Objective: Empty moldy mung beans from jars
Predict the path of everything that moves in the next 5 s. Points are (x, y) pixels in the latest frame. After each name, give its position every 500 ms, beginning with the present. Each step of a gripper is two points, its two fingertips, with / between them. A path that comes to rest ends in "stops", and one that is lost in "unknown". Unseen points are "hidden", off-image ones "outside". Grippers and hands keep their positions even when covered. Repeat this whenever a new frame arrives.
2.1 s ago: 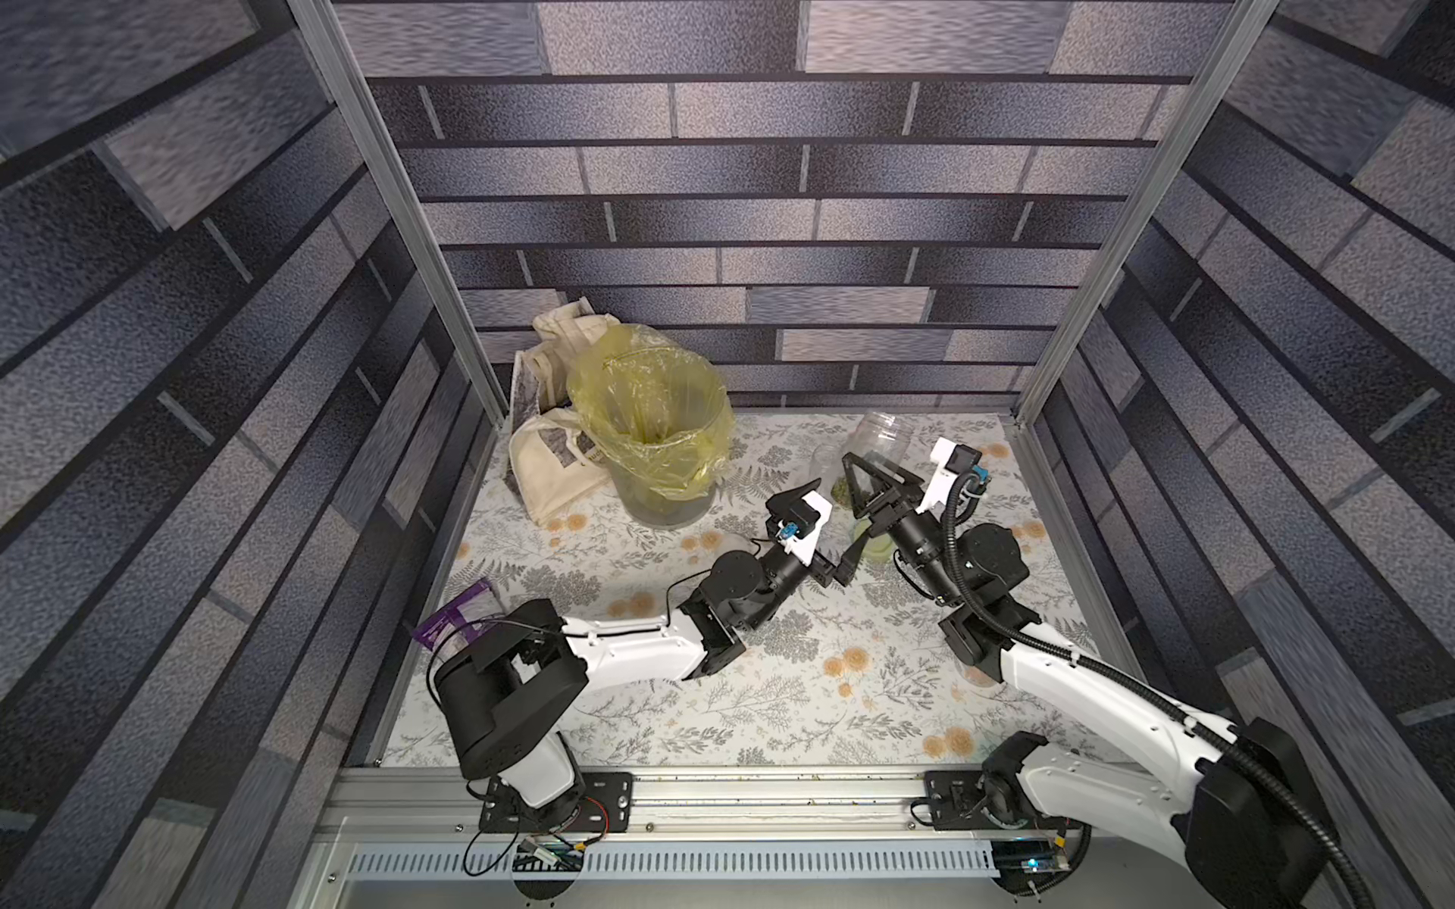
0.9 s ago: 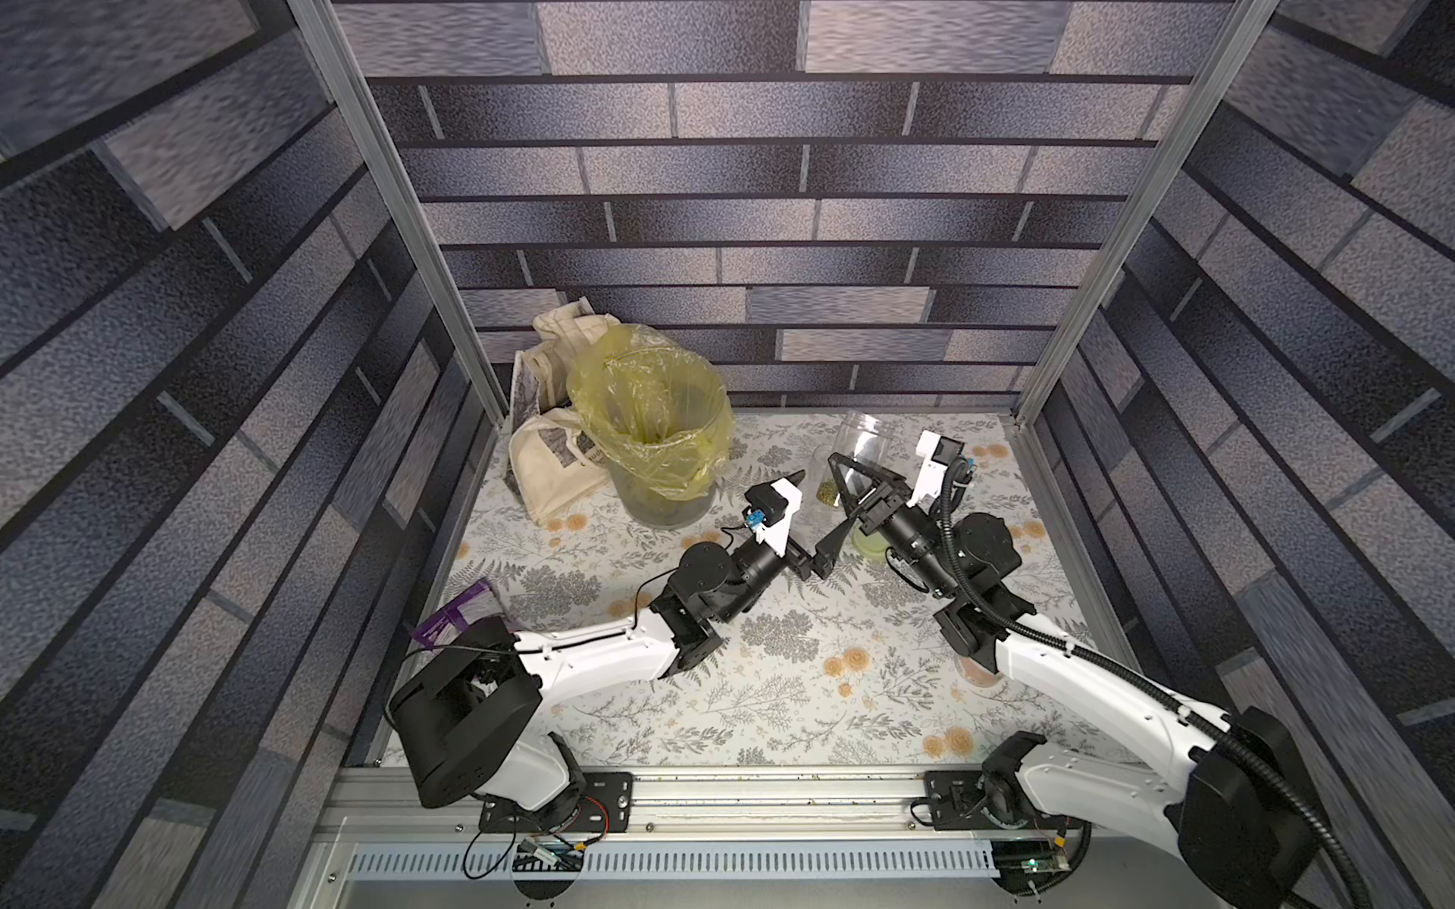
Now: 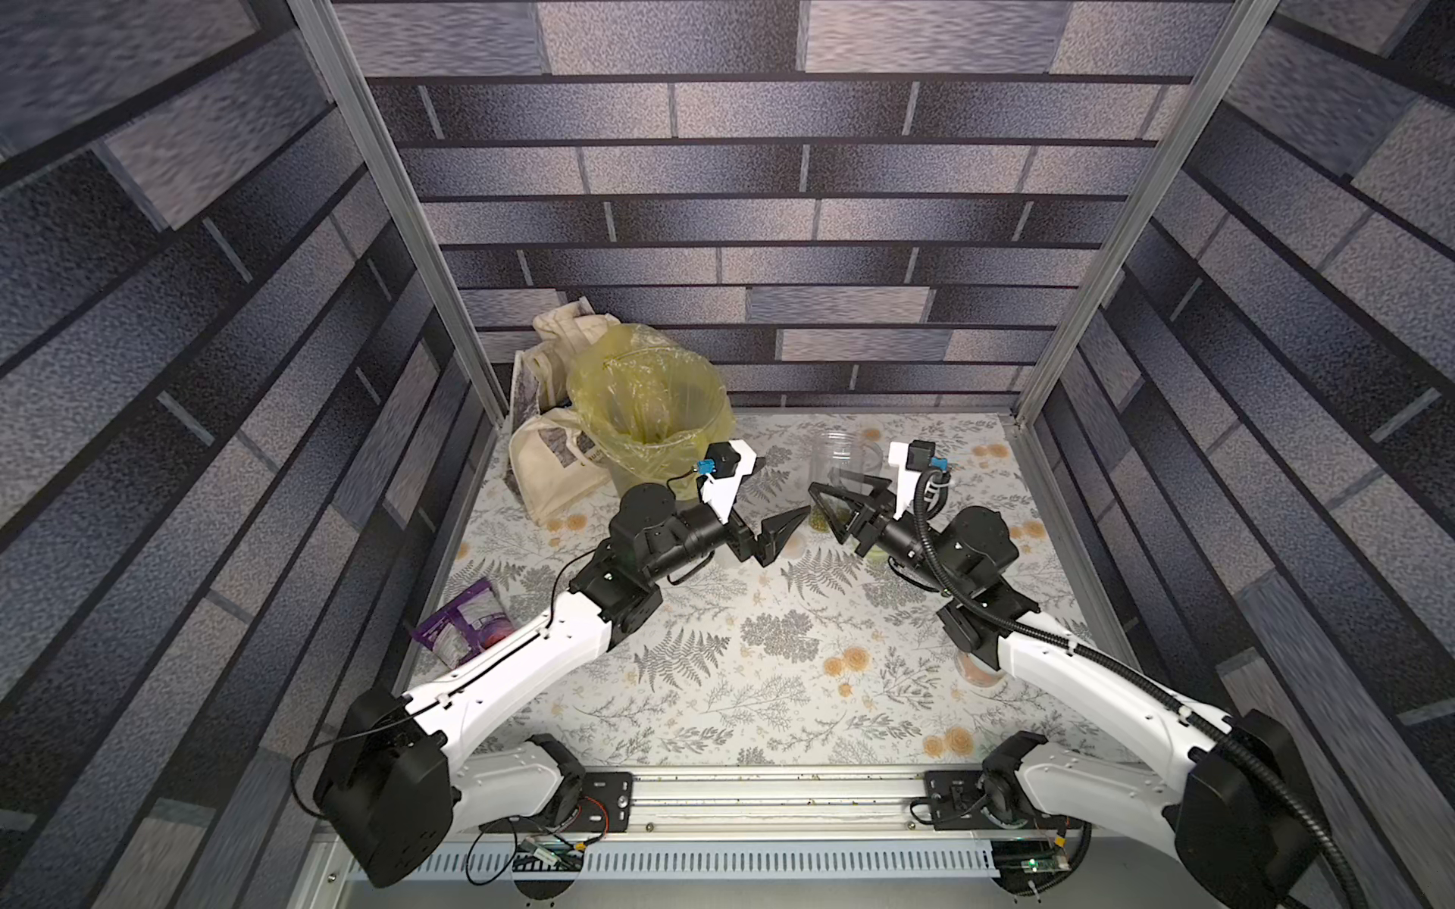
clear jar with mung beans: (830, 479) (817, 496) (813, 502) (814, 501) (814, 500) (803, 489) (790, 489) (777, 493) (765, 495) stops
left gripper: (812, 507)/(766, 459) (807, 492)/(765, 449) (821, 497)/(794, 454) (838, 500)/(819, 460) (841, 498)/(825, 463) (834, 474)/(811, 451) (824, 474)/(801, 452) (815, 482)/(795, 457) (807, 487)/(788, 461) (805, 482)/(784, 457) (805, 472)/(784, 449)
right gripper: (809, 486)/(839, 473) (795, 511)/(821, 487) (789, 520)/(808, 493) (792, 520)/(806, 490) (793, 520)/(807, 489) (790, 520)/(818, 485) (785, 525)/(813, 488) (779, 530)/(803, 492) (773, 534)/(794, 496) (762, 532)/(784, 498) (762, 529)/(786, 494)

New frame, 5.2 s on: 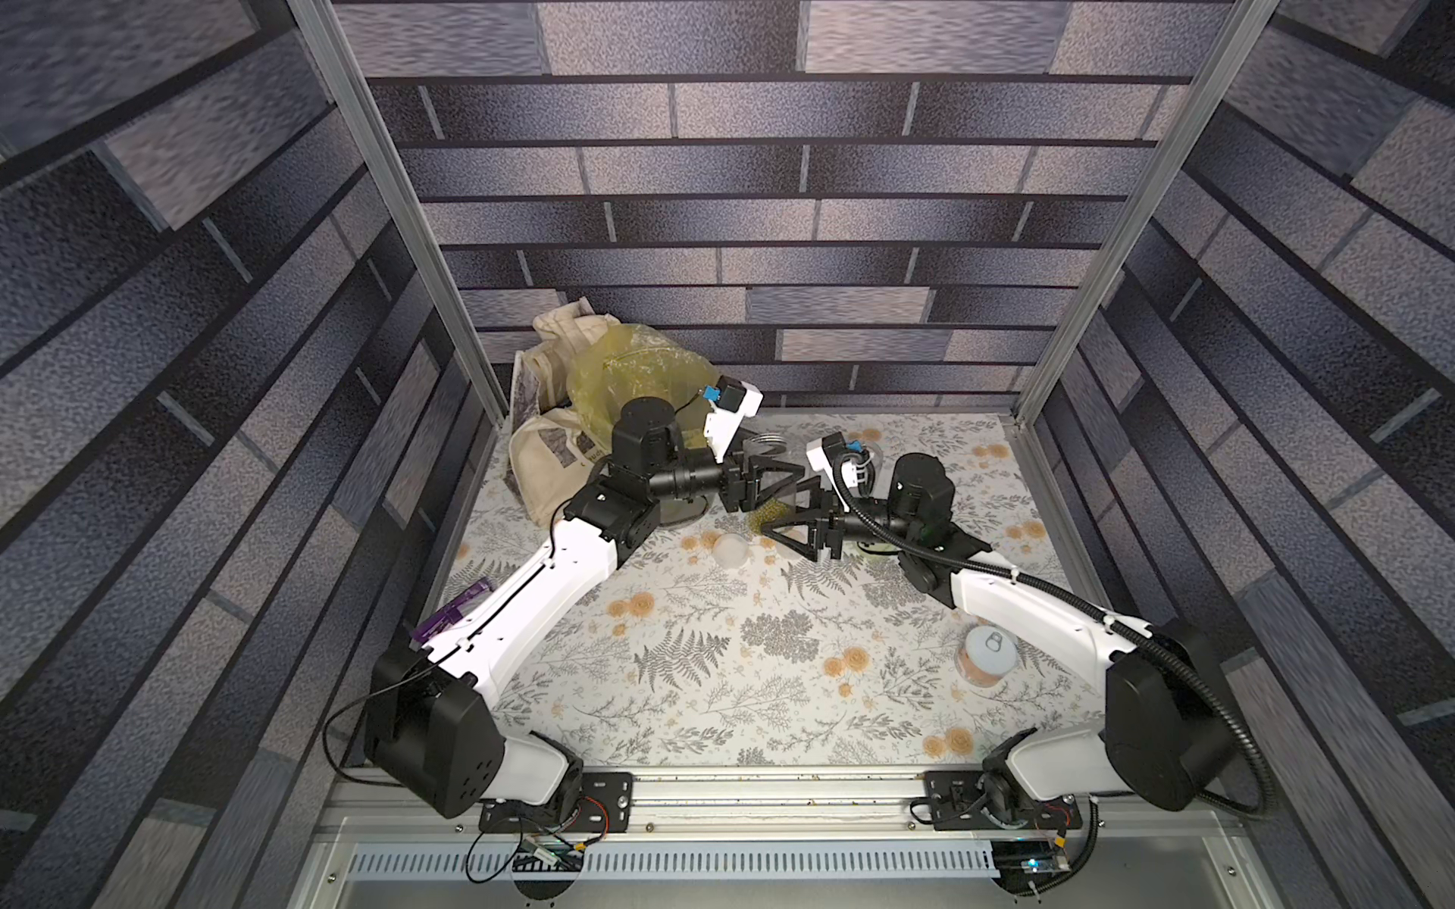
clear jar with mung beans: (766, 482) (766, 479) (768, 479) (766, 475) (759, 452) (778, 443) (787, 438) (787, 436) (787, 434) (785, 428) (775, 403)
left gripper: (805, 468)/(784, 445) (805, 464)/(784, 441) (807, 466)/(787, 443) (805, 459)/(784, 436) (791, 430)/(766, 411) (801, 418)/(776, 404) (804, 412)/(779, 399) (803, 409)/(778, 398) (802, 409)/(777, 397) (795, 408)/(769, 396) (774, 415)/(741, 402)
right gripper: (762, 527)/(787, 493) (762, 523)/(787, 491) (762, 523)/(789, 489) (773, 516)/(798, 475) (780, 493)/(793, 459) (781, 482)/(807, 449) (779, 471)/(814, 441) (777, 465)/(814, 436) (776, 458)/(814, 431) (776, 444)/(813, 422) (764, 417)/(802, 403)

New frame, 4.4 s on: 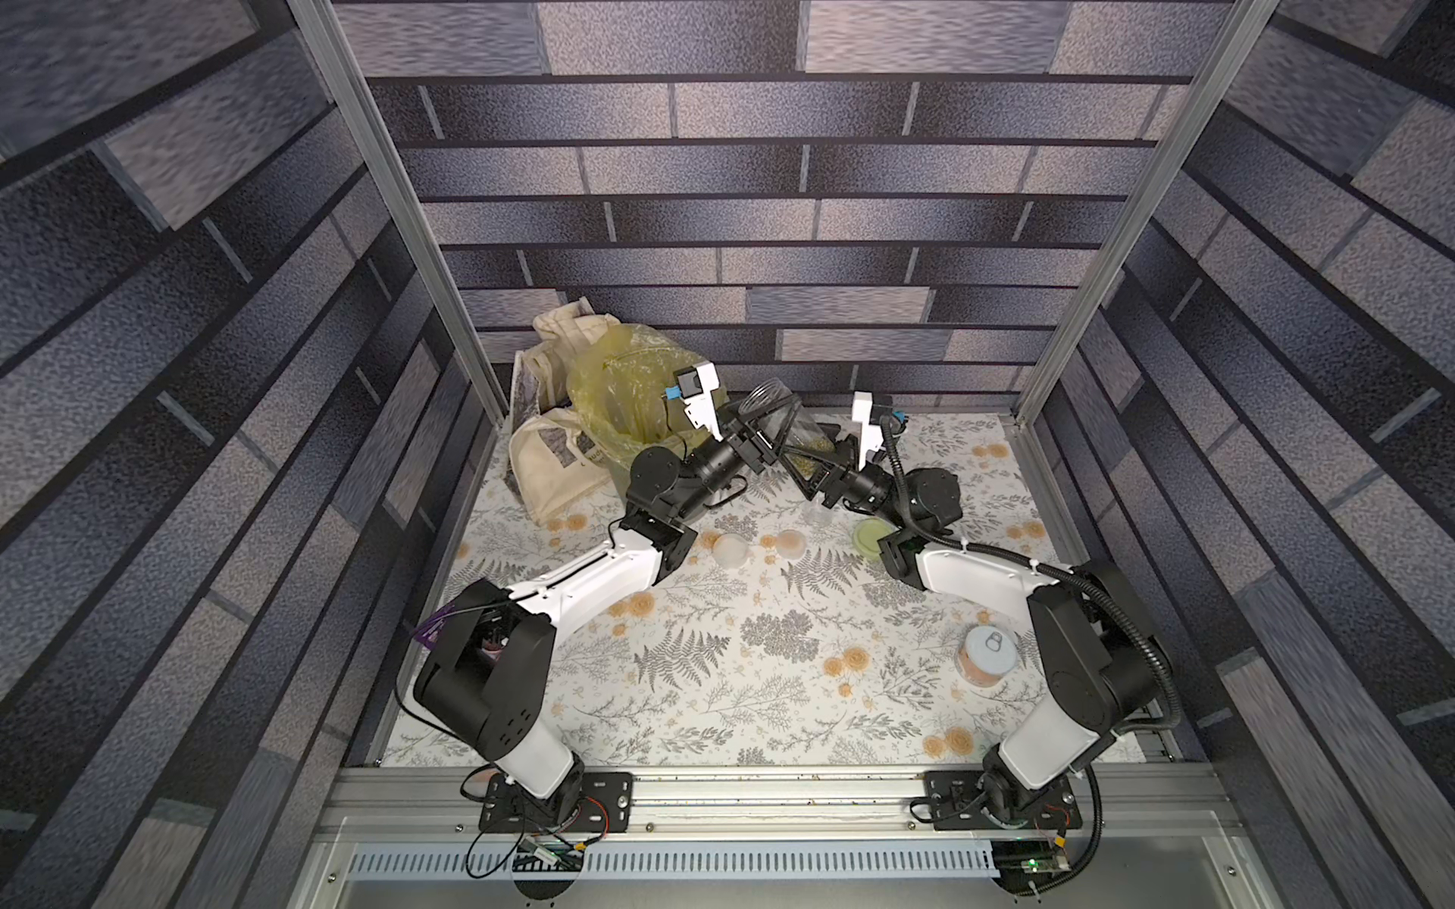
clear jar with mung beans: (787, 432) (776, 407) (757, 379) (720, 371) (688, 392) (682, 400) (681, 401) (692, 391) (707, 394) (737, 405) (745, 426)
left gripper: (798, 407)/(773, 395) (777, 414)/(745, 401) (719, 437)/(670, 425) (655, 463)/(594, 456) (647, 471)/(587, 467) (653, 471)/(595, 468) (659, 469)/(603, 467) (663, 444)/(610, 451) (677, 429)/(627, 440) (696, 420)/(652, 427) (738, 417)/(698, 424)
right gripper: (778, 448)/(814, 425) (766, 421)/(803, 406) (743, 393)/(779, 378) (714, 387)/(741, 366) (699, 410)/(717, 386) (697, 417)/(713, 392) (696, 418)/(712, 393) (700, 411)/(723, 389) (702, 410)/(732, 394) (721, 419)/(759, 407) (728, 441)/(767, 427)

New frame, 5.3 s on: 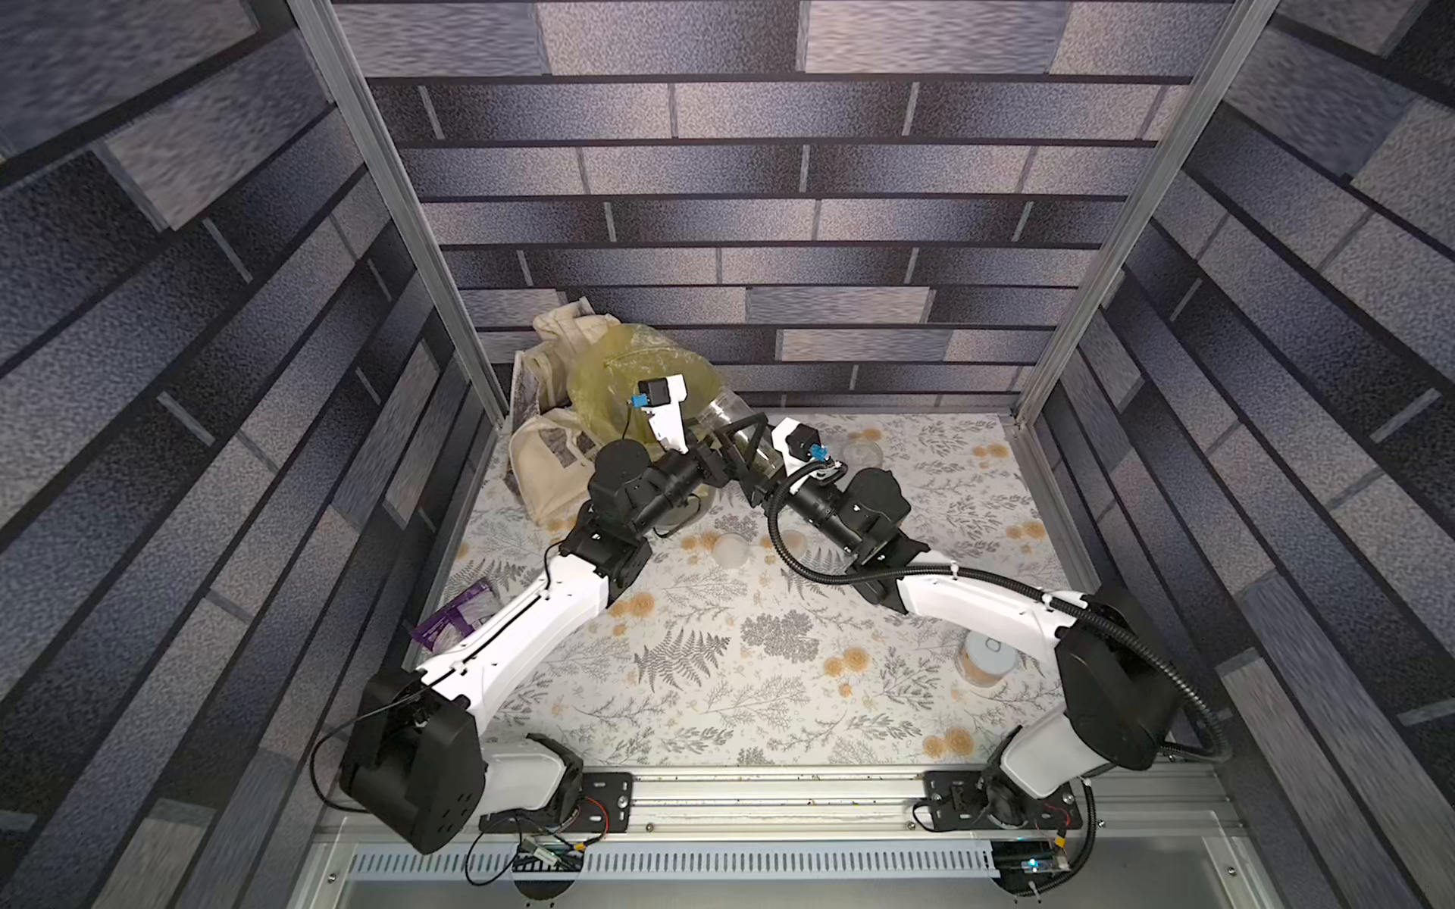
clear jar with mung beans: (746, 439) (748, 436) (749, 438) (750, 439) (750, 448) (759, 479) (767, 496) (774, 511) (781, 539) (791, 558) (796, 568)
left gripper: (764, 416)/(725, 423) (766, 411)/(727, 411) (770, 414)/(732, 410) (773, 417)/(737, 409) (769, 427)/(738, 418) (790, 475)/(762, 453) (799, 499)/(774, 476) (803, 518)/(781, 496) (810, 551)/(787, 531) (816, 573)/(792, 552) (822, 588)/(797, 564)
right gripper: (730, 454)/(768, 439) (732, 454)/(771, 439) (732, 457)/(772, 435) (732, 460)/(774, 431) (737, 472)/(779, 430) (788, 475)/(831, 440) (799, 490)/(836, 458) (801, 506)/(832, 476) (825, 507)/(862, 485) (833, 527)/(874, 510) (831, 539)/(872, 524)

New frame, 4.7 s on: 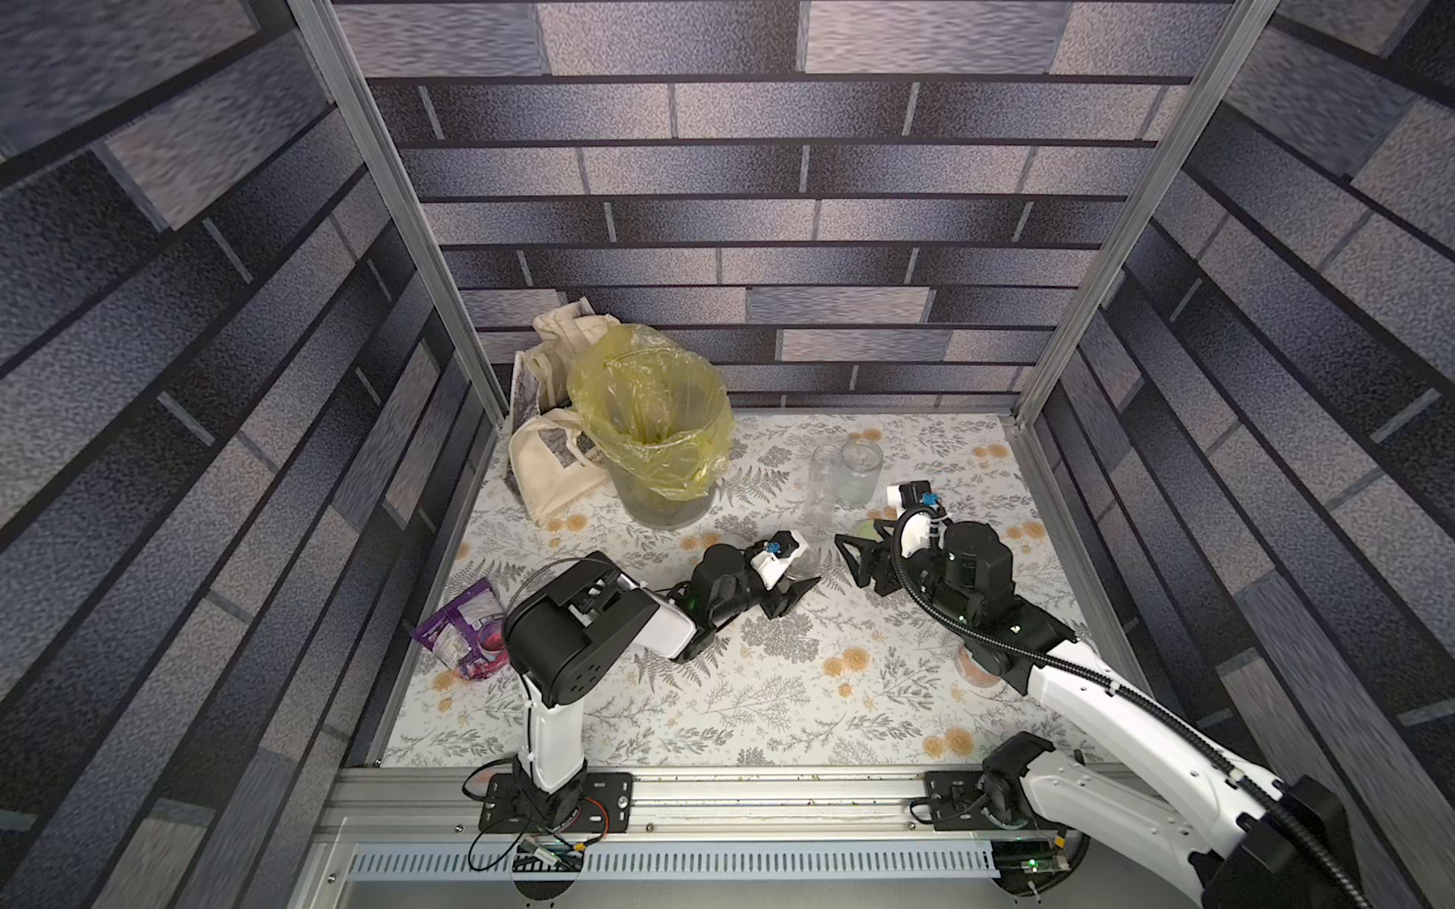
left gripper: (821, 579)/(796, 559) (822, 594)/(797, 567) (818, 608)/(794, 576) (813, 608)/(788, 578) (817, 596)/(791, 572) (821, 587)/(793, 564) (825, 577)/(798, 554) (823, 562)/(798, 537) (821, 547)/(798, 520) (804, 557)/(784, 529) (803, 559)/(786, 529)
right gripper: (834, 536)/(875, 520) (829, 541)/(870, 527) (827, 542)/(868, 529) (827, 539)/(868, 528) (827, 537)/(868, 526) (830, 535)/(871, 525) (833, 537)/(872, 525) (826, 543)/(861, 527) (819, 550)/(850, 529) (813, 541)/(841, 514) (802, 536)/(822, 502)

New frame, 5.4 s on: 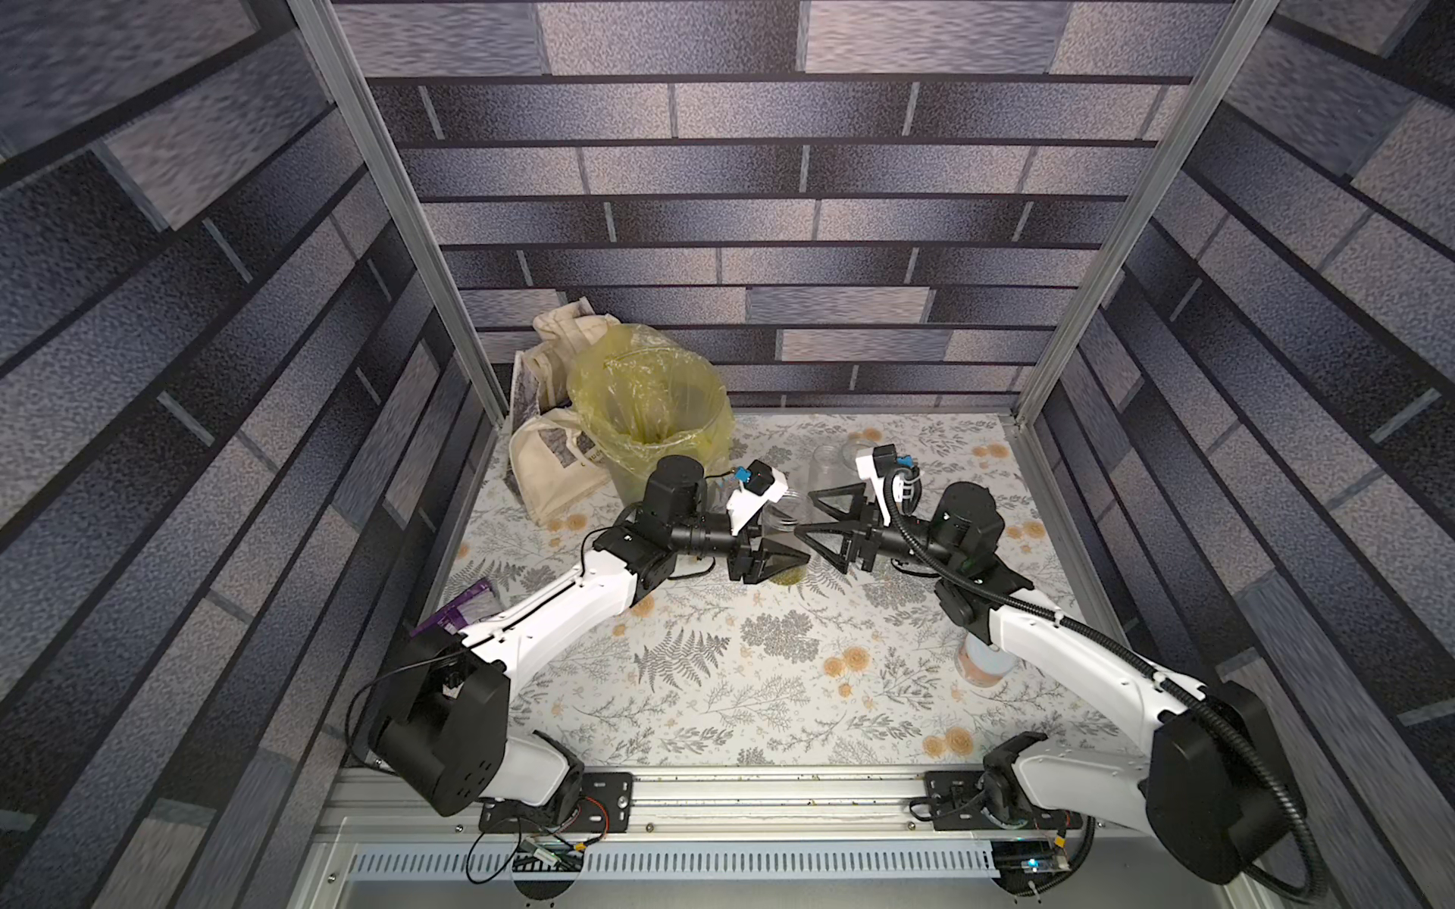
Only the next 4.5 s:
clear jar with mung beans: (782, 543) (791, 535) (800, 526) (809, 518) (815, 495) (821, 471) (827, 448) (829, 439) (830, 431) (828, 428)
left gripper: (812, 557)/(791, 529) (823, 552)/(801, 524) (834, 548)/(811, 519) (846, 543)/(821, 514) (845, 522)/(812, 487) (844, 501)/(804, 461) (843, 479)/(796, 434) (850, 465)/(801, 429) (856, 451)/(806, 424) (855, 446)/(805, 421)
right gripper: (793, 527)/(809, 493) (793, 516)/(812, 484) (793, 504)/(814, 475) (793, 493)/(816, 466) (803, 466)/(830, 445) (813, 439)/(843, 423) (823, 411)/(857, 402) (829, 402)/(858, 390) (835, 393)/(859, 377) (835, 389)/(858, 375)

